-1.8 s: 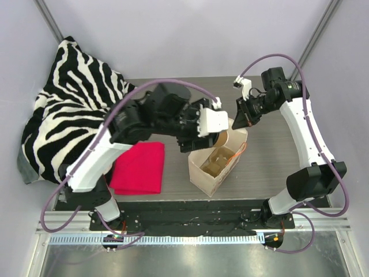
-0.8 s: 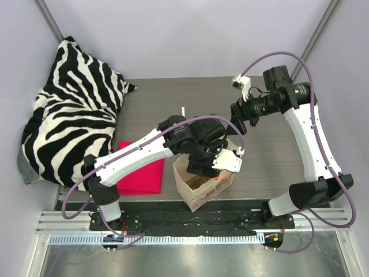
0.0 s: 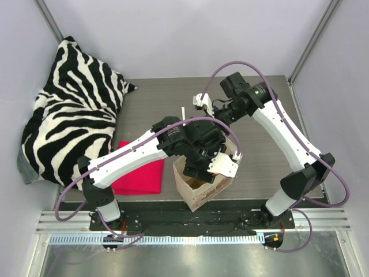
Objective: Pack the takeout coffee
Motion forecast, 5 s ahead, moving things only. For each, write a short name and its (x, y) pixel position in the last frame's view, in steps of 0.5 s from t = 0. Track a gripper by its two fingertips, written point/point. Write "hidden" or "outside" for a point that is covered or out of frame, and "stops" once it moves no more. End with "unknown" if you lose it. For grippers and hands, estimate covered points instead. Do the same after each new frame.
paper bag with orange handles: (205, 175) (206, 166) (201, 169) (197, 167) (196, 169) (192, 174) (188, 176) (185, 175) (184, 173) (182, 172) (180, 170)
brown cardboard cup carrier: (204, 177) (204, 170) (202, 169) (195, 167) (195, 168) (191, 170) (189, 170) (185, 168) (183, 166) (182, 165) hidden
robot's left gripper: (208, 160)/(201, 178) (195, 156)/(190, 174) (183, 157)/(181, 176) (178, 153)/(181, 172) (179, 153)/(182, 172) (183, 164)/(182, 182) (181, 163)/(178, 181) (186, 164)/(182, 182) (190, 162)/(187, 180) (192, 162)/(191, 179) (182, 161)/(180, 179)
robot's right gripper: (206, 145)/(206, 135) (209, 142)/(209, 142) (211, 147)/(211, 147) (211, 150)/(211, 150) (210, 150)/(210, 150) (206, 156)/(206, 156) (202, 158)/(202, 158) (199, 155)/(199, 155) stops

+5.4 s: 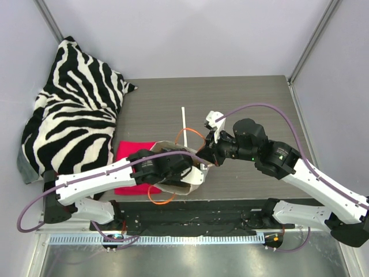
paper bag with orange handles: (179, 168) (179, 168) (181, 171) (180, 172) (181, 170) (187, 166) (193, 162) (195, 159) (197, 155) stops
brown cardboard cup carrier: hidden hidden (184, 171) (184, 172) (184, 172) (188, 168) (192, 164) (194, 162) (196, 159) stops
robot's left gripper: (171, 154)/(169, 172) (168, 151)/(166, 169) (169, 152)/(167, 170) (165, 156)/(161, 172) (168, 155)/(165, 172) (174, 156)/(171, 172) (180, 151)/(177, 167) (181, 151)/(178, 166) (184, 147)/(181, 162) (185, 144)/(182, 159) (184, 144)/(182, 160)
robot's right gripper: (197, 154)/(197, 153) (198, 154)/(198, 154) (197, 155)/(197, 155) (196, 156)/(196, 156) (195, 156)/(195, 155) (201, 151)/(201, 151) (208, 141)/(209, 141) (209, 140)/(209, 139) (211, 138)/(211, 138) stops

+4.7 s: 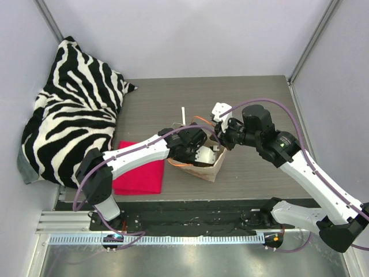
paper bag with orange handles: (198, 152) (197, 152) (196, 155) (194, 157) (192, 158) (191, 158) stops
brown cardboard cup carrier: (197, 157) (196, 157) (195, 159) (193, 160) stops
robot's left gripper: (184, 144)/(182, 159) (184, 143)/(182, 161) (184, 145)/(182, 166) (184, 143)/(183, 164) (185, 140)/(184, 162) (184, 136)/(184, 159) (186, 130)/(187, 153) (184, 127)/(187, 150) (186, 115)/(192, 138) (181, 100)/(191, 121) (154, 68)/(174, 82)

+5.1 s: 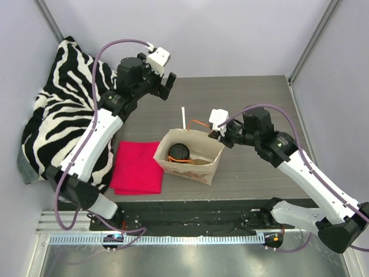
paper bag with orange handles: (189, 157) (196, 158) (201, 154) (210, 151) (215, 150) (217, 149) (216, 148) (216, 145) stops
coffee cup with black lid: (179, 154) (183, 159) (189, 156) (199, 150) hidden (205, 147) stops
white wrapped straw: (184, 127) (184, 127) (184, 127) (184, 127) (184, 127) (184, 127) (183, 126) (175, 115) (187, 76) (200, 77) (214, 108)
brown cardboard cup carrier: (190, 160) (197, 164) (200, 162) hidden hidden hidden hidden hidden hidden hidden hidden
robot's left gripper: (153, 72)/(172, 85) (156, 95)/(172, 104) (163, 108)/(179, 114) (171, 108)/(186, 114) (180, 114)/(191, 120) (179, 119)/(188, 123) (182, 122)/(185, 123) (177, 110)/(177, 110) (189, 70)/(189, 70) (208, 66)/(208, 66) (222, 110)/(222, 110)
robot's right gripper: (210, 134)/(210, 134) (213, 138)/(213, 138) (222, 136)/(222, 136) (232, 136)/(232, 136) (240, 137)/(241, 136) (241, 137)/(243, 135) (238, 135)/(240, 132) (232, 129)/(236, 125) (228, 122)/(243, 107) (234, 108)/(256, 92) (265, 102)/(295, 91)

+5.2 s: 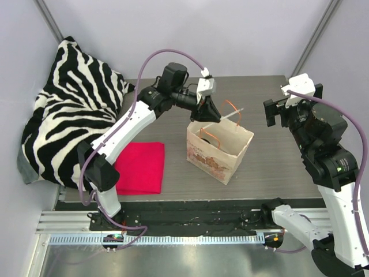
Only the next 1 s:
white wrapped straw: (220, 120) (222, 140) (224, 142)
robot's left gripper: (220, 117)/(220, 121) (205, 89)/(208, 106) (141, 71)/(155, 70)
robot's right gripper: (269, 103)/(299, 93) (258, 101)/(286, 93) (252, 65)/(277, 63)

